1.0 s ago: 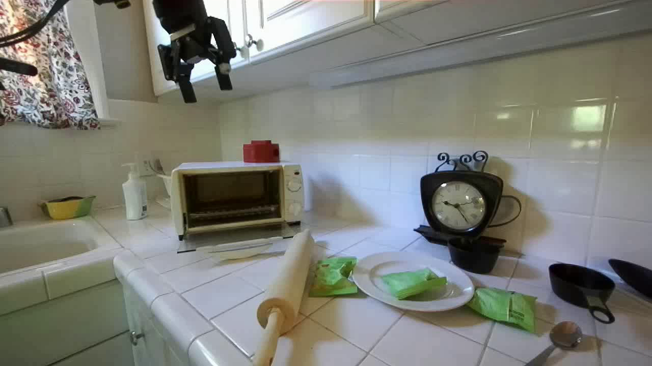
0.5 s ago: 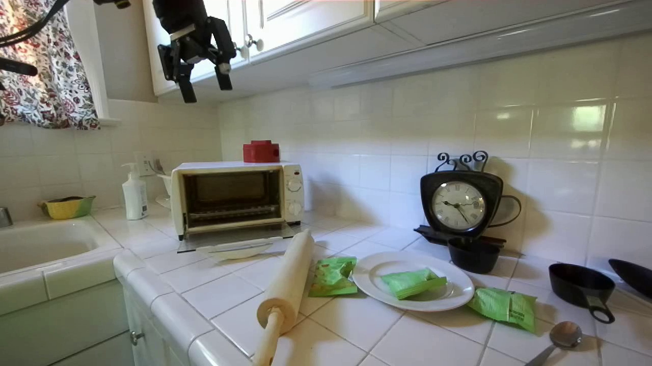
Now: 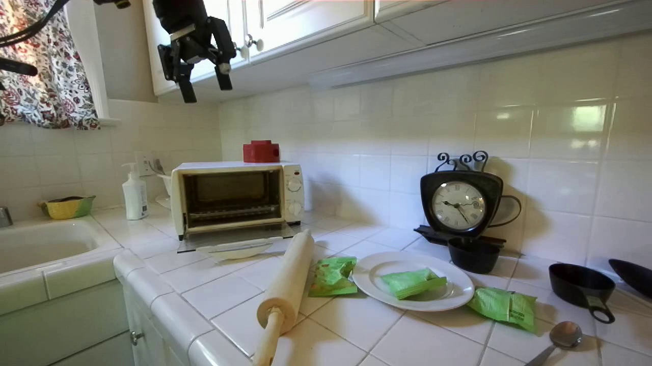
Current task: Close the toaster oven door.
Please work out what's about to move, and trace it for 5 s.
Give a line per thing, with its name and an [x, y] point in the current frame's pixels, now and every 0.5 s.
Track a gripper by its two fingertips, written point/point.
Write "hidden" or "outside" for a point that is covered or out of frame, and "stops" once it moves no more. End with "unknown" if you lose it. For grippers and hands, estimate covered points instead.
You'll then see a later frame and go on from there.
gripper: [227, 89]/[195, 102] [215, 109]/[190, 116] [180, 153]/[171, 148] [223, 170]/[214, 153] [252, 185]/[234, 161] [233, 200]/[213, 176] [229, 228]/[209, 200] [239, 238]/[223, 208] [238, 240]/[222, 210] [252, 253]/[234, 221] [269, 250]/[252, 221]

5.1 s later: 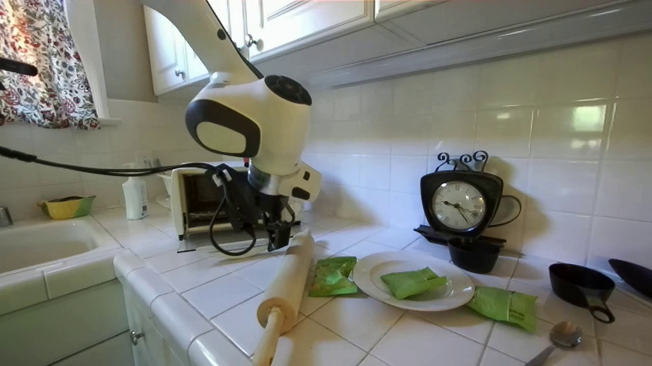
toaster oven glass door: [235, 239] [235, 239] [235, 239] [236, 237] [237, 228] [235, 214] [233, 207] [232, 202] stops
gripper: [270, 250]/[253, 222] [278, 251]/[263, 224] [281, 249]/[268, 222] [282, 239]/[270, 212] [282, 230]/[269, 203] [272, 204]/[256, 180] [269, 196]/[249, 175] [262, 189]/[239, 173] [263, 168]/[238, 158] [254, 172]/[231, 161] [216, 204]/[203, 192]

